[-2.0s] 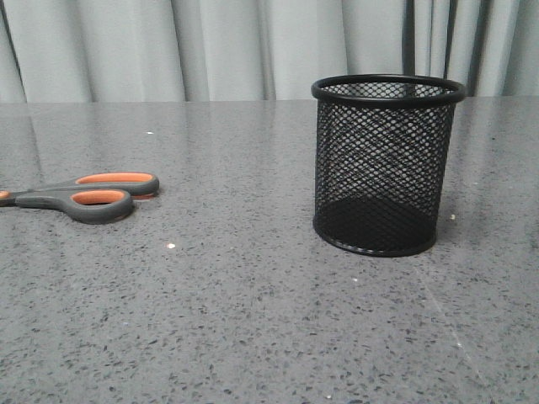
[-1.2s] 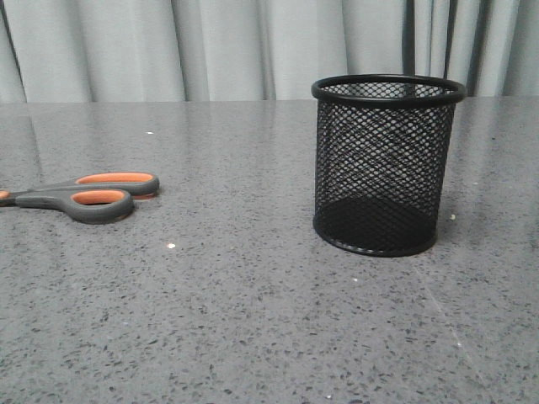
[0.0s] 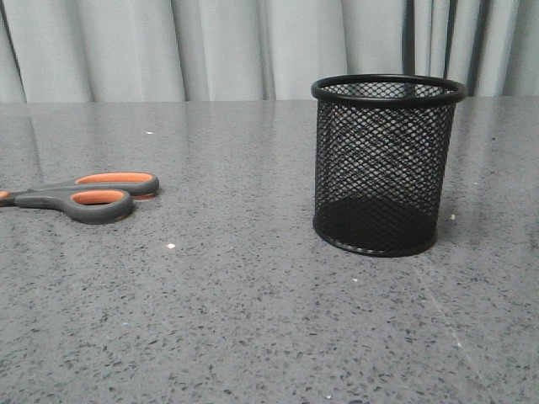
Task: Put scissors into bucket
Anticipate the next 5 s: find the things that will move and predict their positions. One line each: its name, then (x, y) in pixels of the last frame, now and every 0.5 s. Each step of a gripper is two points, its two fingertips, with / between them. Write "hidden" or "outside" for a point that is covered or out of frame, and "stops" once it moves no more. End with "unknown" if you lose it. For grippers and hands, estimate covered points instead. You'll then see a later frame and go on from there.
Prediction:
robot's left gripper: outside outside outside outside outside outside (32, 143)/(2, 162) (38, 170)/(9, 189) (36, 182)/(6, 201) (43, 184)/(14, 203) (42, 184)/(16, 202)

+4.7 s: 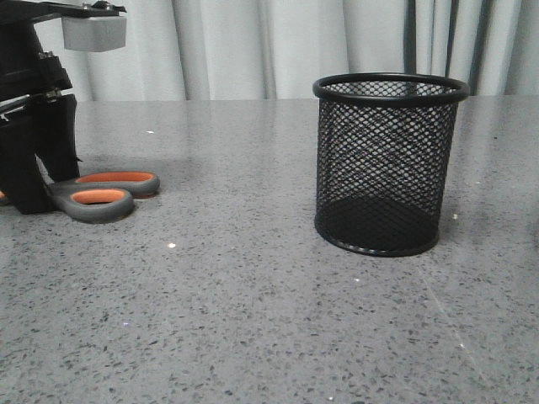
grey and orange scissors: (74, 197) (75, 196) (76, 196) hidden hidden hidden hidden hidden hidden hidden (413, 18)
robot's left gripper: (43, 184)/(14, 203) (40, 187)/(22, 198) (39, 187)/(24, 197) (19, 142)/(3, 153) outside outside outside outside outside outside outside

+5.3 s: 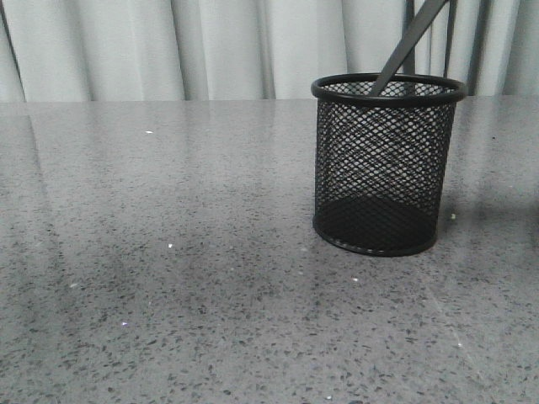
grey and orange scissors: (413, 35) (435, 44) (442, 63) (449, 82) stops

